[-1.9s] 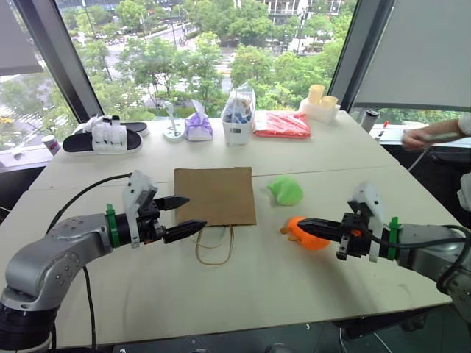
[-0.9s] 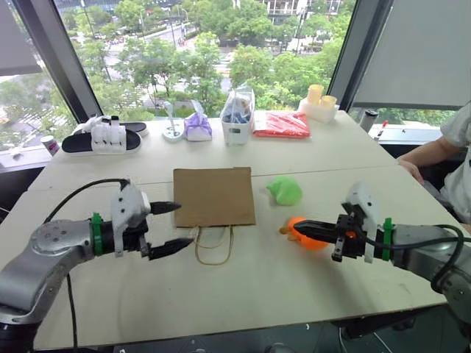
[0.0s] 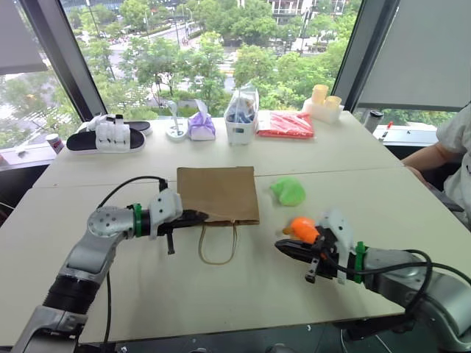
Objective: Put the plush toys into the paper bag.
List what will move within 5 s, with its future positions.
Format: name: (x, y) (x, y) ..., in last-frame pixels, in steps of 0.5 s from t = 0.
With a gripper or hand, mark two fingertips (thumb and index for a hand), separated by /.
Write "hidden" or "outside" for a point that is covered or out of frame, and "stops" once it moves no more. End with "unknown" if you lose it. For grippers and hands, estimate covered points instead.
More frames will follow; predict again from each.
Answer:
brown paper bag: (218, 196) (211, 191) (205, 185) (204, 211) (207, 215) (208, 214) (209, 214) (210, 214) (208, 212) (205, 214) (204, 215)
orange plush toy: (306, 232) (306, 232) (306, 232) (306, 232) (303, 232) (295, 229) (250, 227) (221, 221) (217, 221) (213, 222) (212, 223)
left gripper: (208, 218)/(208, 215) (209, 159)/(208, 157) (209, 100)/(208, 98) (220, 163)/(218, 160) (219, 183)/(218, 180) (221, 180)/(220, 178) (227, 182)/(226, 179) (232, 183)/(230, 180) (228, 180)/(226, 178) (222, 178)/(220, 176) (220, 179)/(219, 176)
right gripper: (274, 245)/(276, 243) (246, 229)/(248, 227) (218, 214)/(220, 212) (234, 219)/(241, 213) (278, 237)/(298, 218) (284, 236)/(298, 222) (234, 232)/(249, 219) (208, 225)/(221, 210) (220, 217)/(234, 196) (262, 199)/(278, 183) (273, 189)/(282, 181)
human hand: (425, 182)/(427, 188) (421, 180)/(422, 186) (416, 178)/(417, 185) (415, 177)/(417, 184) (420, 180)/(421, 186) (420, 180)/(422, 187) (422, 181)/(423, 188) (422, 181)/(423, 188) (425, 182)/(426, 188) (420, 180)/(422, 187) (416, 178)/(418, 185)

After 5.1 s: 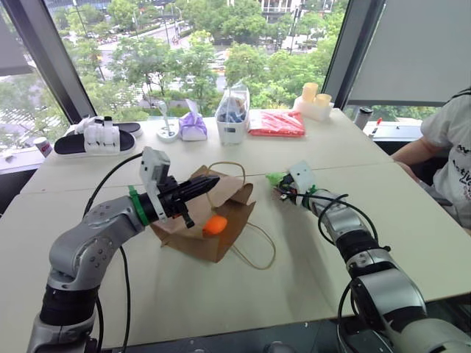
brown paper bag: (204, 215) (203, 214) (201, 213) (201, 214) (202, 213) (205, 213) (217, 198) (229, 188) (249, 193) stops
orange plush toy: (212, 223) (212, 220) (211, 219) (210, 222) (211, 221) (213, 221) (224, 205) (230, 193) hidden hidden hidden
green plush toy: (282, 184) (271, 200) (239, 199) (224, 203) (222, 204) (224, 205) (231, 188) (238, 177) hidden hidden (255, 189)
left gripper: (220, 179)/(219, 176) (221, 170)/(220, 167) (220, 169)/(219, 167) (218, 171)/(216, 169) (219, 171)/(217, 168) (224, 174)/(222, 171) (221, 147)/(219, 145) (218, 136)/(217, 133) (219, 148)/(218, 146) (217, 167)/(210, 159) (215, 187)/(202, 172)
right gripper: (273, 188)/(280, 181) (265, 207)/(272, 201) (232, 203)/(241, 198) (210, 210)/(225, 193) (238, 238)/(252, 212) (256, 231)/(266, 220) (266, 190)/(271, 185) (271, 164)/(273, 162) (270, 158)/(272, 156) (291, 157)/(305, 154) (311, 156)/(339, 152)

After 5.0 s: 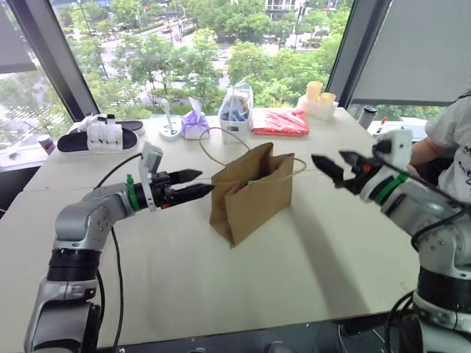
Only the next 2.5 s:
brown paper bag: (251, 193) (253, 193) (252, 193) (255, 193) (289, 184) (280, 213)
left gripper: (215, 187)/(202, 172) (230, 214)/(219, 193) (246, 207)/(232, 190) (239, 198)/(236, 195) (259, 182)/(257, 180) (256, 213)/(254, 197)
right gripper: (311, 156)/(339, 152) (262, 194)/(263, 192) (259, 199)/(261, 197) (274, 200)/(275, 198) (369, 220)/(370, 218) (366, 229)/(367, 227)

